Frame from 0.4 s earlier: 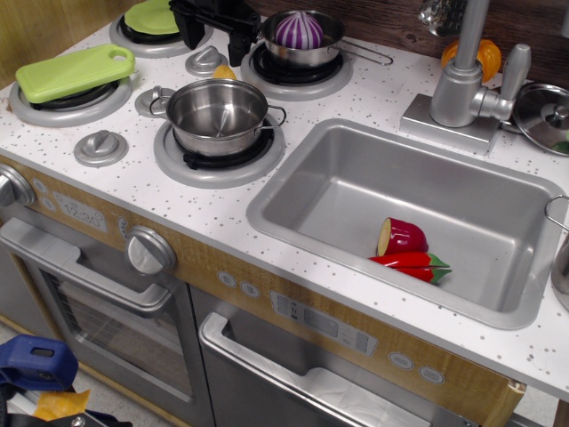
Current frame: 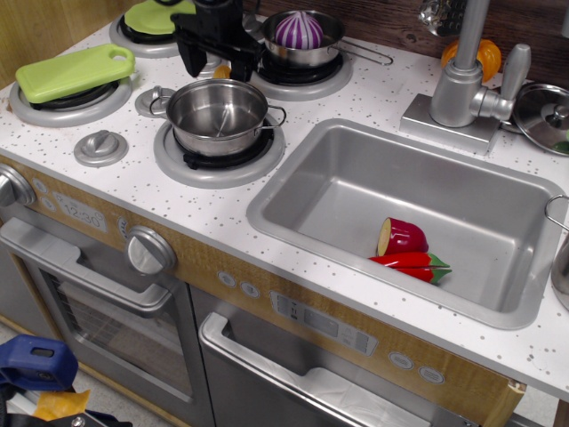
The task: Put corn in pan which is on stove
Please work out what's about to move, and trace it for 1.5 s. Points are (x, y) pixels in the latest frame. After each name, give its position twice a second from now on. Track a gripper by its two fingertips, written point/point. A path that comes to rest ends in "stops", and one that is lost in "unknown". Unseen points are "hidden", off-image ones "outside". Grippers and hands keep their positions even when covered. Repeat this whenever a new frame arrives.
yellow toy corn: (225, 81) (220, 82) (201, 45) (205, 24)
black gripper: (194, 76)/(238, 88) (203, 86)/(232, 91) (185, 44)/(212, 57) (186, 22)/(218, 39)

